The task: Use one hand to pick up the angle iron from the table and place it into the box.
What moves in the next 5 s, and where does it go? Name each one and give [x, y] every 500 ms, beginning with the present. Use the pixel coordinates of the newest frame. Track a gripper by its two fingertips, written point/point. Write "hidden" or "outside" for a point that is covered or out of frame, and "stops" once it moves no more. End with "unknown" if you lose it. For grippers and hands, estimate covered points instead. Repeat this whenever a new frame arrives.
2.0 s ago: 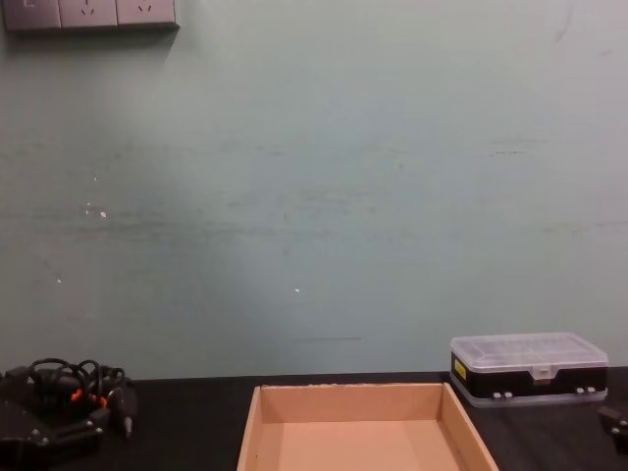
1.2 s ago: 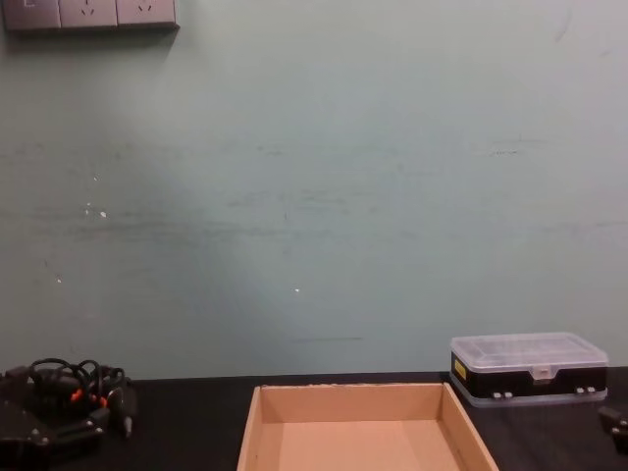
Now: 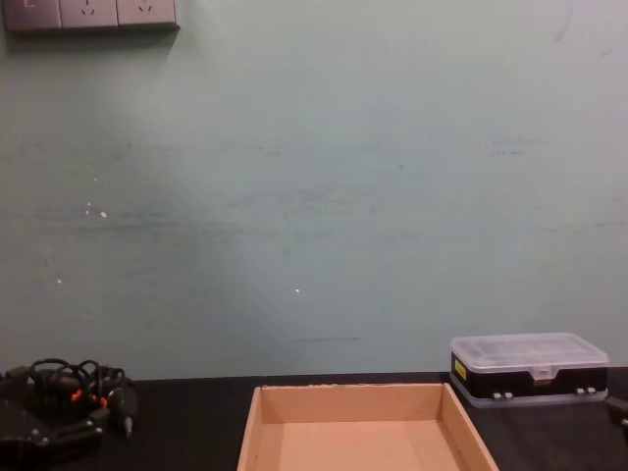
silver angle bracket: hidden hidden hidden hidden hidden hidden hidden hidden hidden [531, 417] [455, 351]
robot's right gripper: [616, 411]/outside outside outside outside outside outside outside outside outside [538, 399]/[544, 392] [436, 325]/[442, 321]

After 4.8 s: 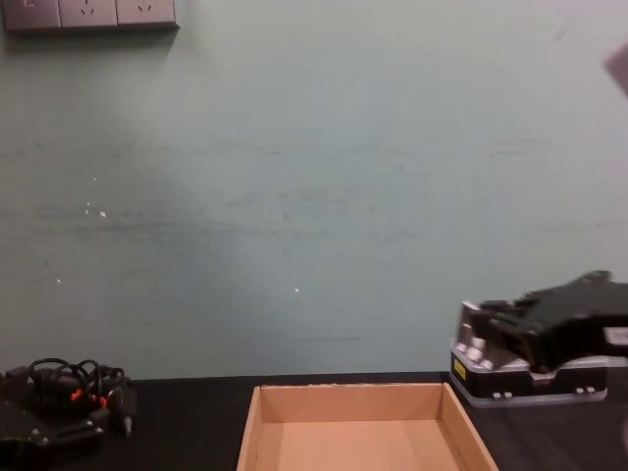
silver angle bracket: [484, 339] [412, 370] [406, 396] [399, 421] [395, 438] [395, 443] stops
robot's right gripper: [478, 324]/[485, 319] [403, 353]/[409, 349] [383, 389]/[388, 385] [377, 413]/[382, 409] [381, 424]/[387, 420] [372, 430]/[391, 415] [358, 439]/[402, 406] [369, 420]/[422, 375] [445, 465]/[495, 404] outside outside

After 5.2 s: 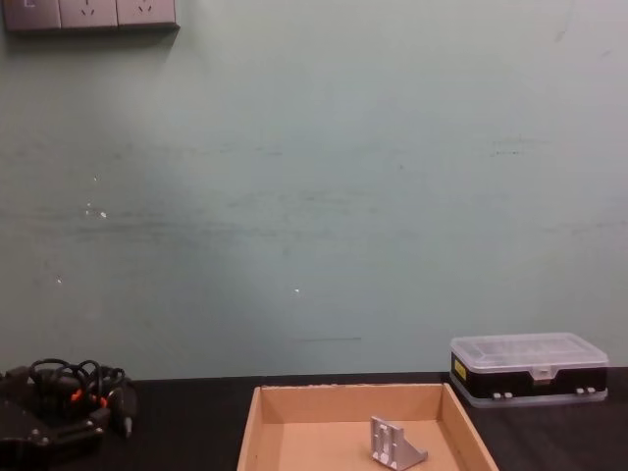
silver angle bracket: hidden hidden hidden hidden hidden hidden hidden [428, 463] [376, 436] [357, 442] [353, 447]
robot's right gripper: outside outside outside outside outside outside outside outside [389, 442]/[394, 436] [369, 445]/[374, 441] [362, 452]/[367, 447]

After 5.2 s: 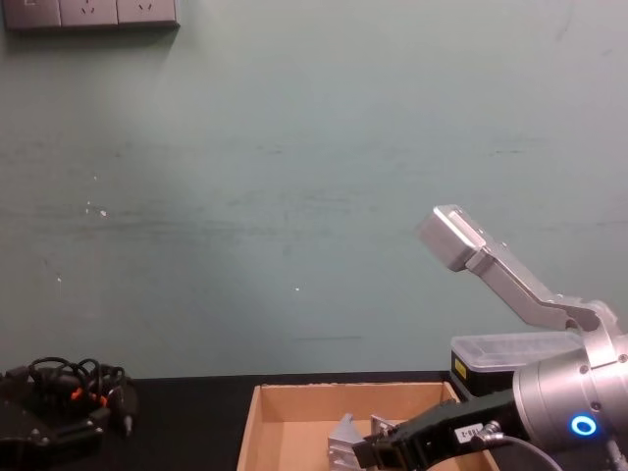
silver angle bracket: [351, 449] [356, 463] stops
robot's right gripper: [361, 454]/[366, 450] [357, 456]/[366, 449] [343, 466]/[374, 442] outside/[383, 434] [350, 467]/[402, 425] outside outside outside outside outside outside

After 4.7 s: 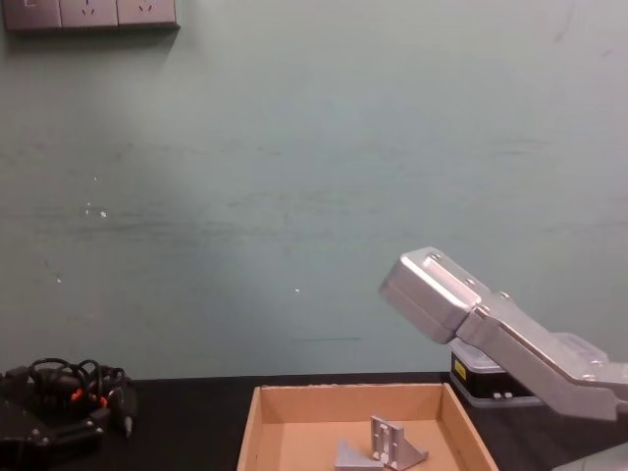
silver angle bracket: hidden hidden hidden hidden [367, 414] [376, 401] [375, 409] [368, 423] [363, 433] [366, 438] [376, 446]
robot's right gripper: outside outside outside outside/[364, 450] [363, 394]/[388, 374] [369, 394]/[394, 377] [366, 399]/[390, 382] [359, 410]/[383, 393] [355, 421]/[380, 403] [353, 425]/[383, 403] [343, 432]/[394, 395]

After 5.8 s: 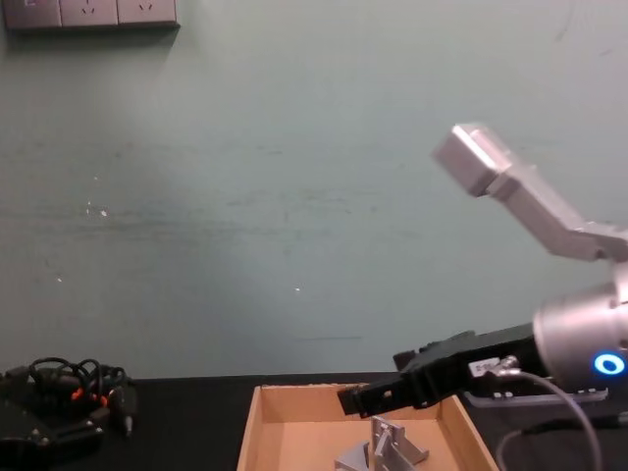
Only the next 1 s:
robot's right gripper: [344, 404]/[397, 367] [389, 384]/[446, 348] [451, 450]/[515, 408]

